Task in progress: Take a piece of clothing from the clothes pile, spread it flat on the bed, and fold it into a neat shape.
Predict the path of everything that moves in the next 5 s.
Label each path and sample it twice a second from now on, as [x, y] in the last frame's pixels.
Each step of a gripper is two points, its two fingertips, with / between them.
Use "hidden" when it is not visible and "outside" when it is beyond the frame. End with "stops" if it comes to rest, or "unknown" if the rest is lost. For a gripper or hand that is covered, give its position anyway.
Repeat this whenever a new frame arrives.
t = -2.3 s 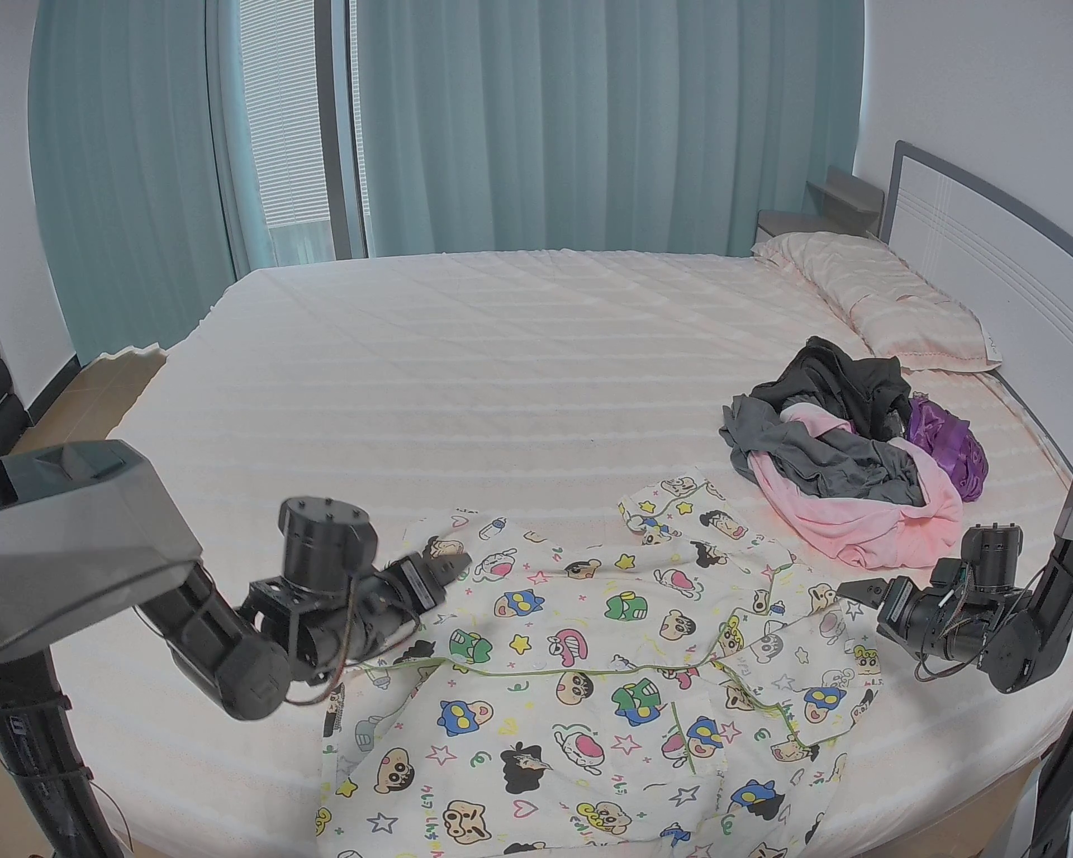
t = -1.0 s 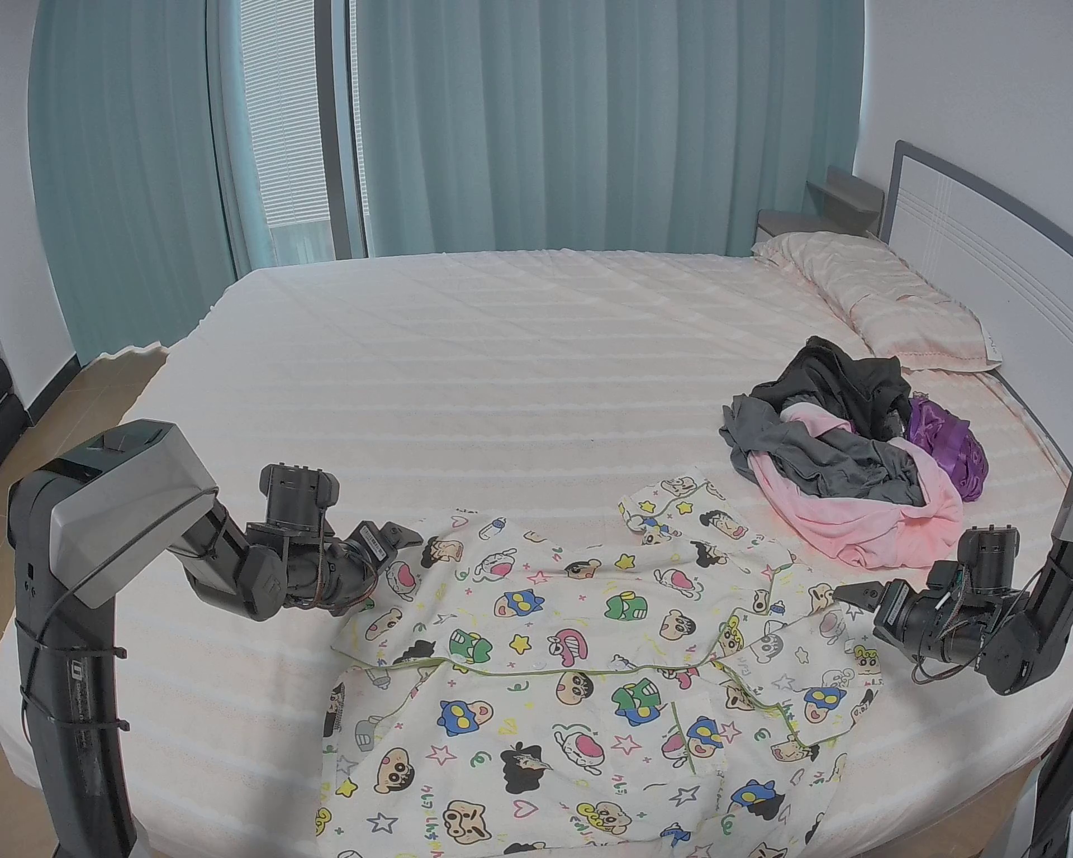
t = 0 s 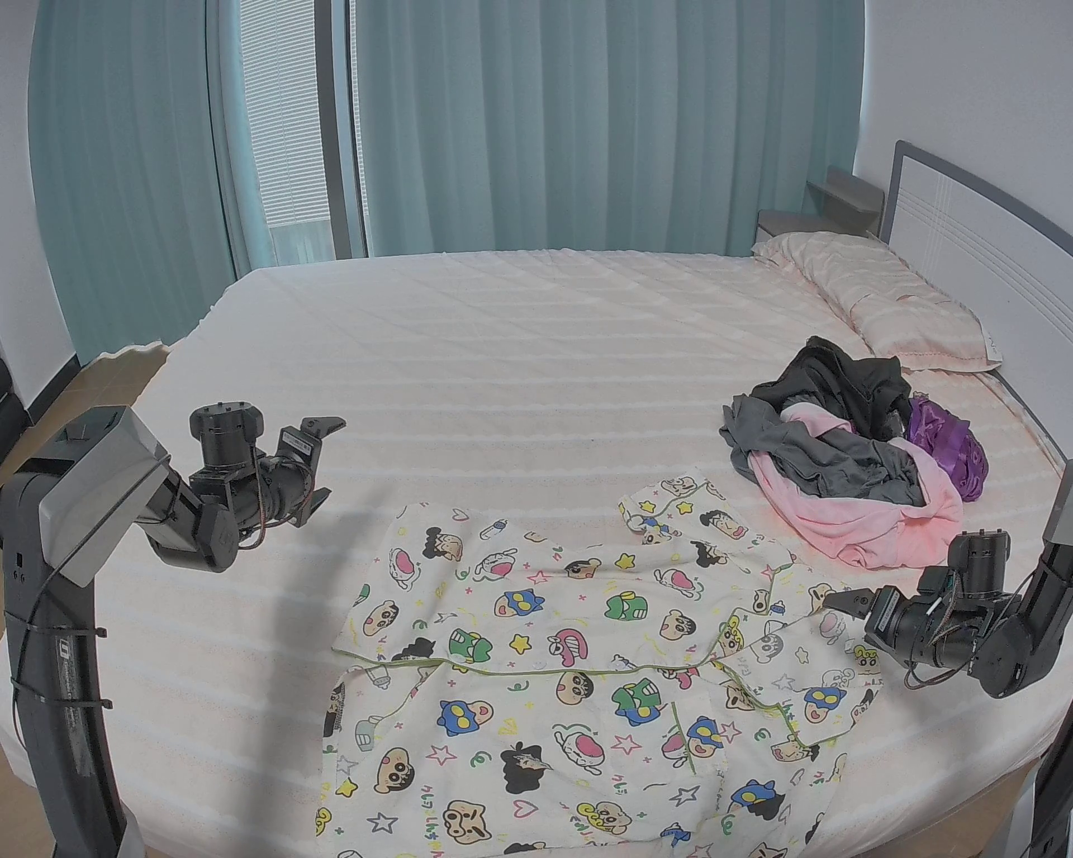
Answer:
robot's left gripper: [330, 492]/[344, 426] [361, 526]/[387, 468] [378, 543]/[415, 496] [375, 542]/[413, 495] [390, 523]/[395, 515] [368, 508]/[370, 505] [390, 539]/[426, 490] [379, 513]/[382, 511] [372, 525]/[403, 493] [406, 530]/[420, 518] [384, 520]/[387, 518]

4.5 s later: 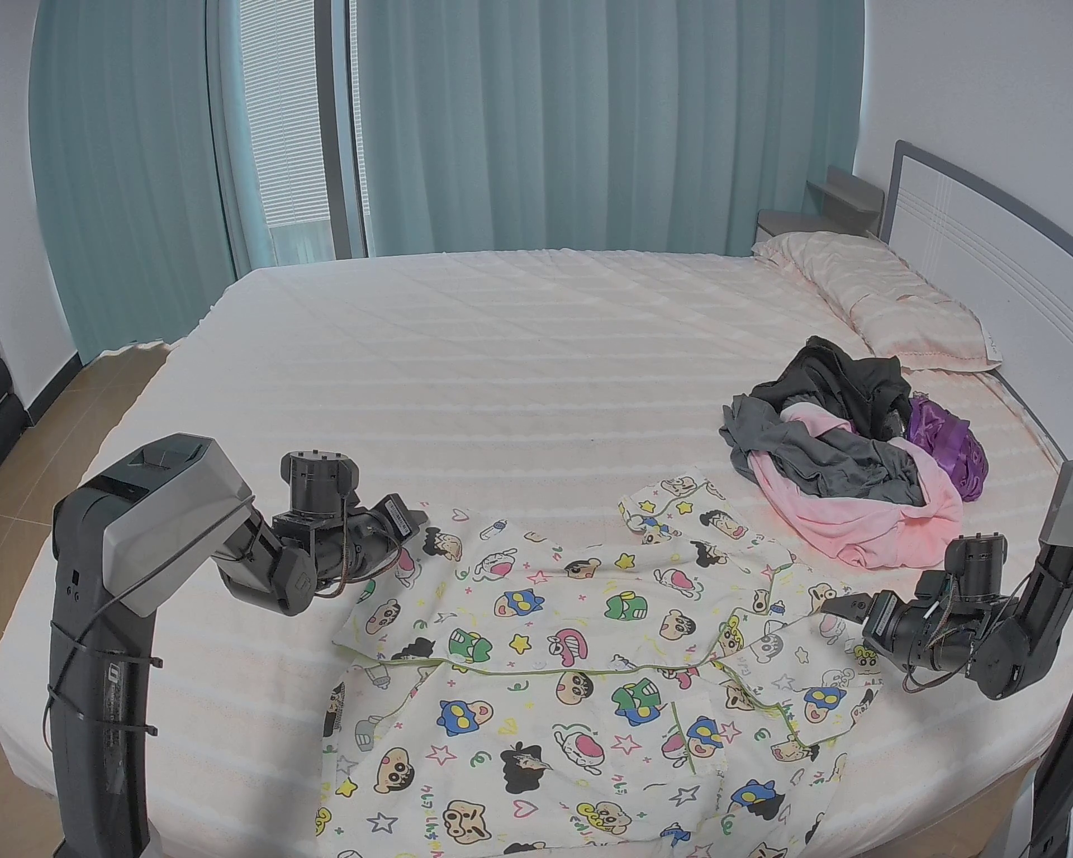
white cartoon-print pajama shirt: [600, 697] [597, 696] [596, 695] [595, 695] [595, 695] [595, 695] [595, 696] [591, 697] [590, 697] [591, 684] [594, 653]
robot's left gripper: [406, 530]/[420, 518] [384, 520]/[387, 518] [369, 519]/[372, 517] [334, 542]/[385, 505] [318, 620]/[363, 570] [332, 636]/[376, 583] [346, 636]/[349, 633] [326, 646]/[330, 643] [320, 644]/[331, 635] [289, 674]/[343, 624] [296, 720]/[347, 670]
robot's right gripper: [826, 605]/[866, 641] [826, 603]/[867, 638] [826, 606]/[866, 641] [827, 606]/[867, 641] [828, 606]/[868, 641] [827, 608]/[868, 643] [828, 608]/[868, 643] [830, 604]/[869, 638] [830, 604]/[869, 638] [830, 605]/[870, 639] [812, 648]/[858, 671]

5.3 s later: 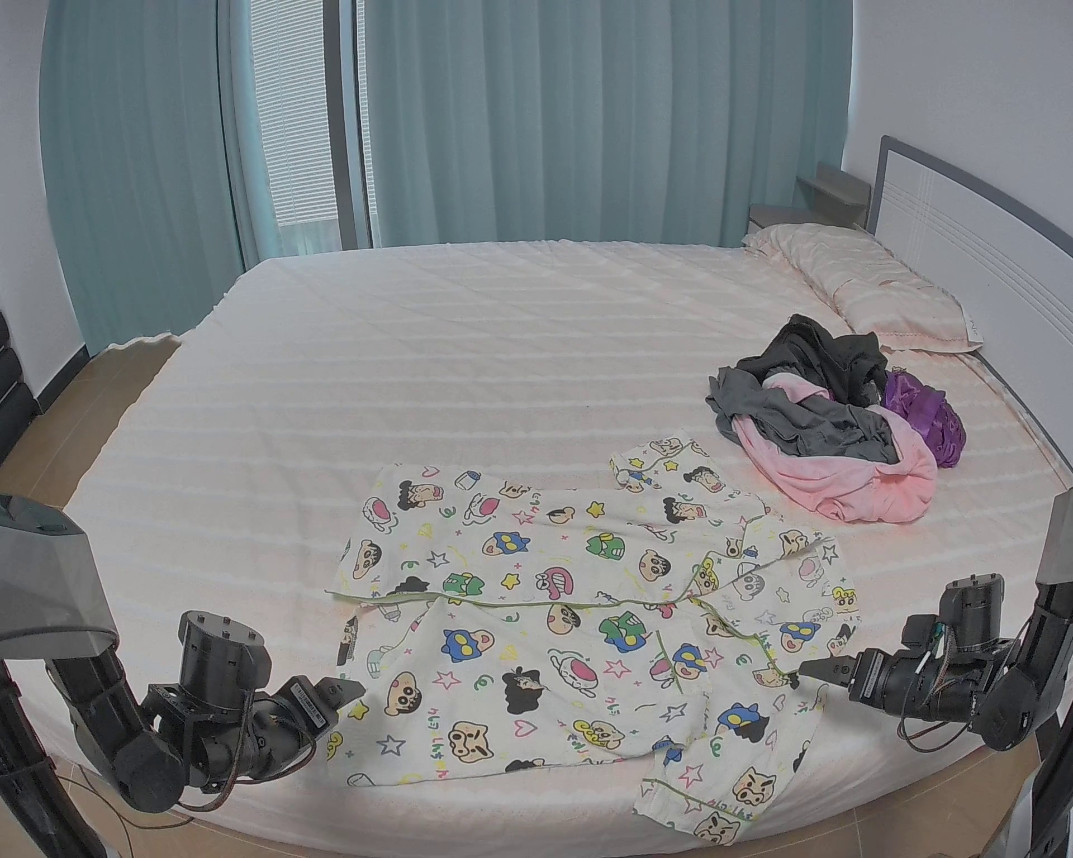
white cartoon-print pajama shirt: [595, 633] [597, 618] [597, 618] [597, 614] [597, 610] [597, 608] [597, 608] [597, 608] [598, 609] [599, 611] [598, 618]
robot's left gripper: [305, 737]/[359, 690] [326, 756]/[386, 716] [328, 749]/[380, 717] [337, 711]/[340, 708] [322, 698]/[325, 696] [327, 710]/[330, 707] [332, 716]/[335, 714] [333, 719]/[336, 717] [333, 719]/[336, 717] [332, 719]/[336, 717] [321, 742]/[324, 741]
robot's right gripper: [804, 666]/[852, 686] [793, 682]/[842, 699] [771, 708]/[823, 721] [754, 701]/[807, 711] [789, 684]/[792, 685] [794, 640]/[799, 640] [786, 643]/[840, 651] [774, 729]/[831, 728] [747, 768]/[807, 758] [783, 779]/[787, 778] [819, 798]/[823, 797]

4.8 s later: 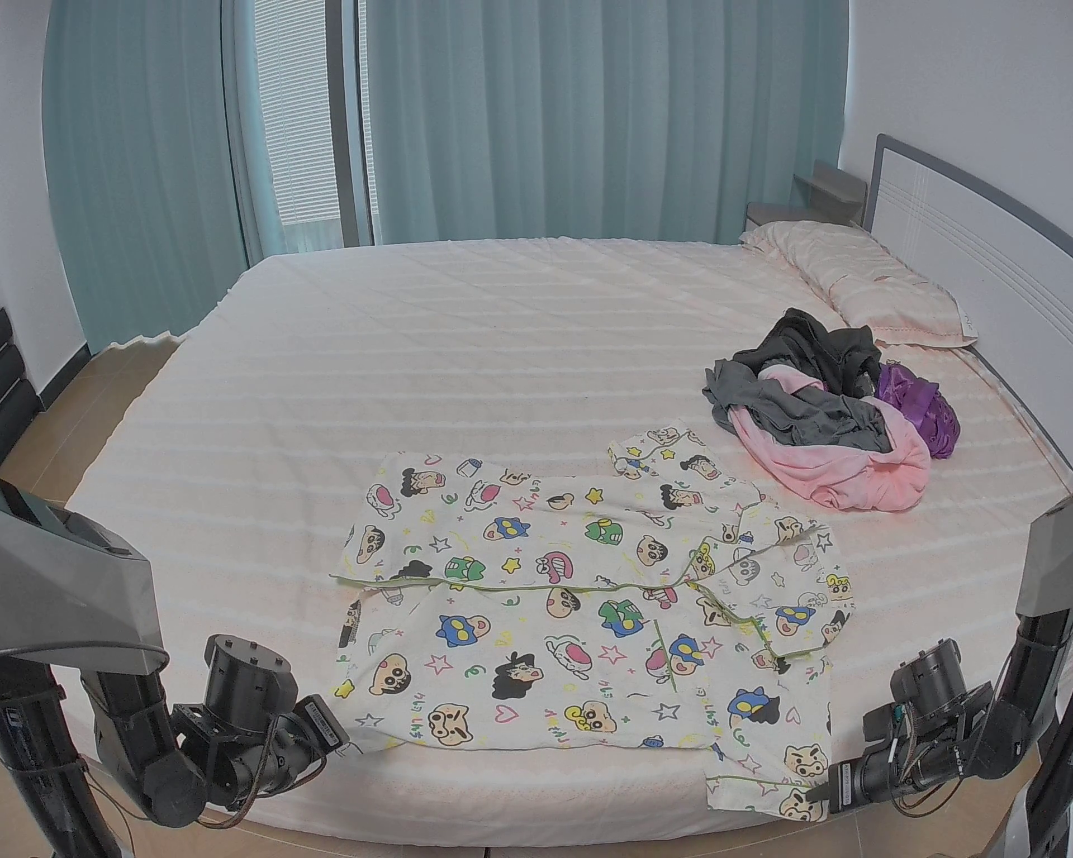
robot's left gripper: [328, 727]/[331, 725] [317, 753]/[321, 752] [286, 766]/[354, 745] [292, 703]/[358, 676] [324, 630]/[392, 608] [310, 621]/[381, 619] [309, 588]/[380, 588] [268, 569]/[336, 566] [277, 584]/[346, 580] [306, 595]/[378, 604] [323, 578]/[395, 583]
robot's right gripper: [810, 795]/[814, 794] [824, 803]/[828, 802] [796, 816]/[856, 797] [795, 741]/[855, 727] [787, 735]/[844, 726] [785, 738]/[843, 729] stops

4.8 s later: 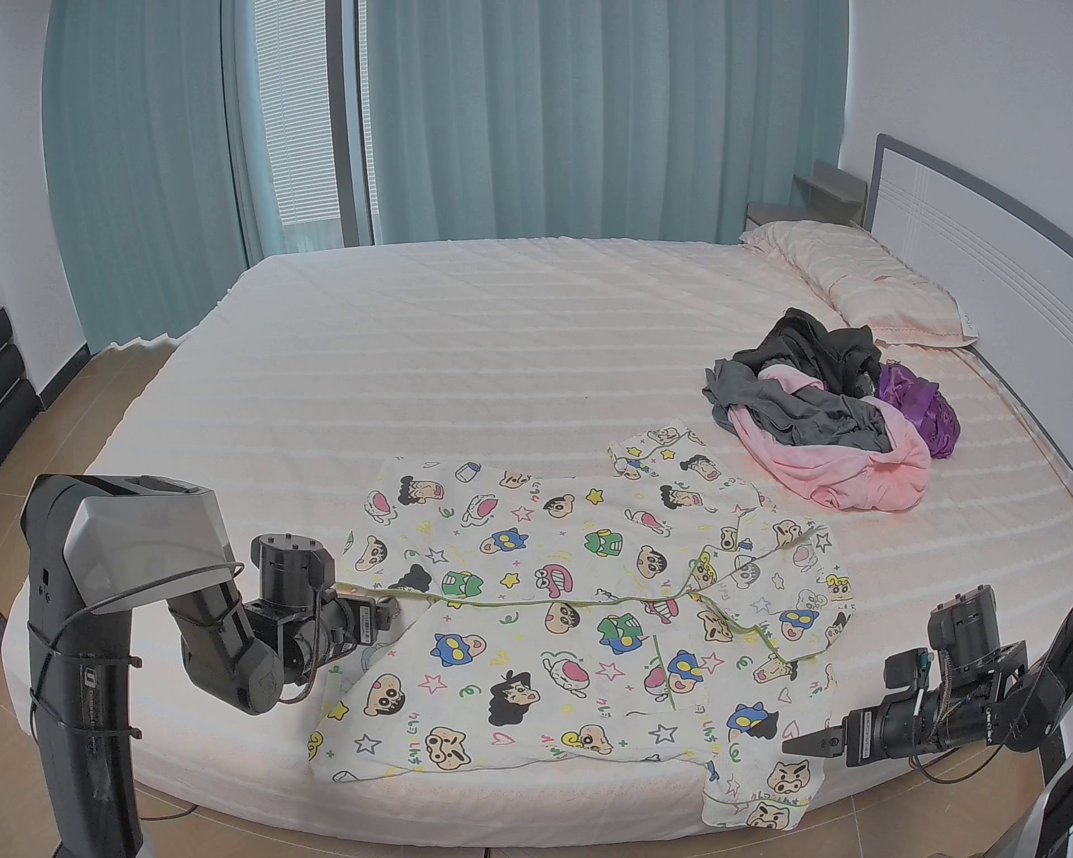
robot's left gripper: [317, 590]/[389, 599] [313, 567]/[384, 569] [263, 552]/[331, 552] [235, 560]/[301, 549] [325, 630]/[386, 609] [345, 670]/[407, 655] [384, 682]/[388, 681] [438, 701]/[443, 701] [469, 715]/[474, 716] [448, 698]/[531, 697] [434, 722]/[507, 701]
robot's right gripper: [785, 745]/[843, 735] [785, 745]/[843, 735] [785, 747]/[843, 736] [785, 747]/[844, 736] [783, 751]/[841, 739] [781, 757]/[839, 744] [781, 758]/[839, 744] [780, 759]/[839, 745] [779, 761]/[837, 747] [778, 764]/[837, 750] [778, 772]/[836, 757]

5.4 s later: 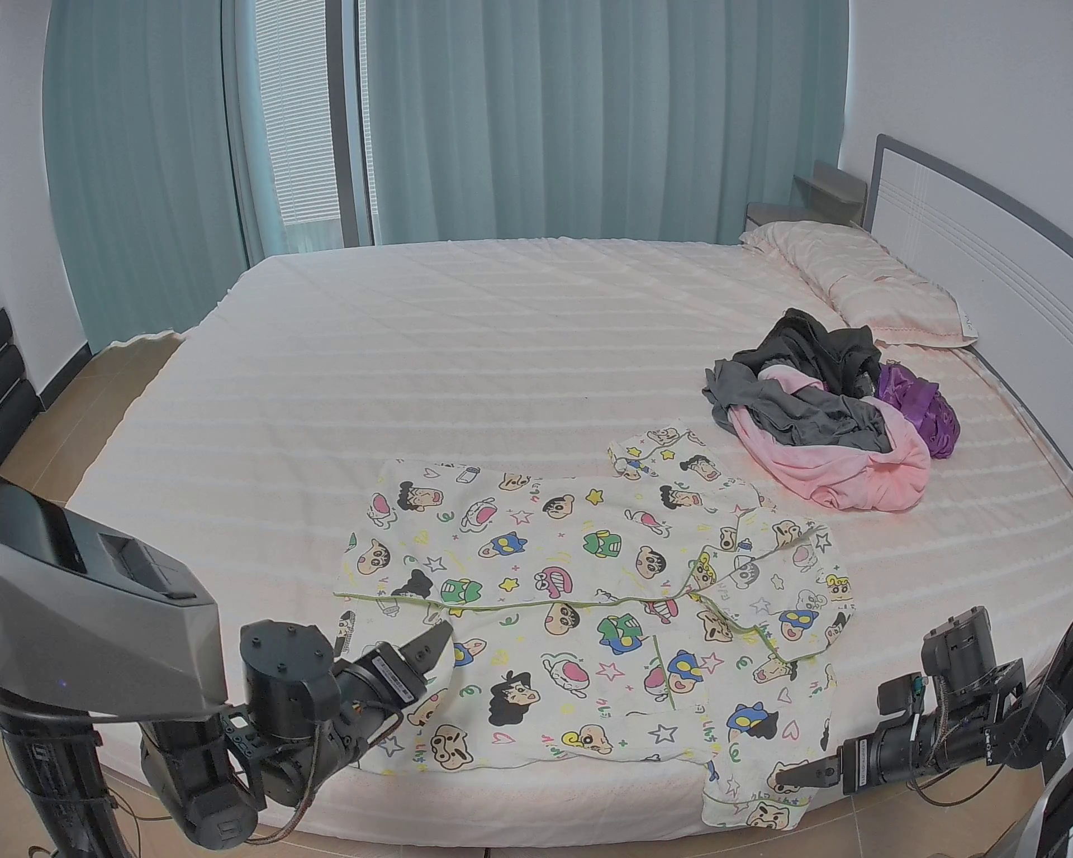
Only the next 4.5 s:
robot's left gripper: [381, 666]/[444, 625] [358, 646]/[421, 606] [360, 687]/[434, 666] [403, 733]/[488, 729] [430, 759]/[518, 761] [404, 741]/[496, 743] [389, 707]/[482, 702] [359, 676]/[438, 649] [367, 682]/[426, 636] [368, 698]/[424, 642]

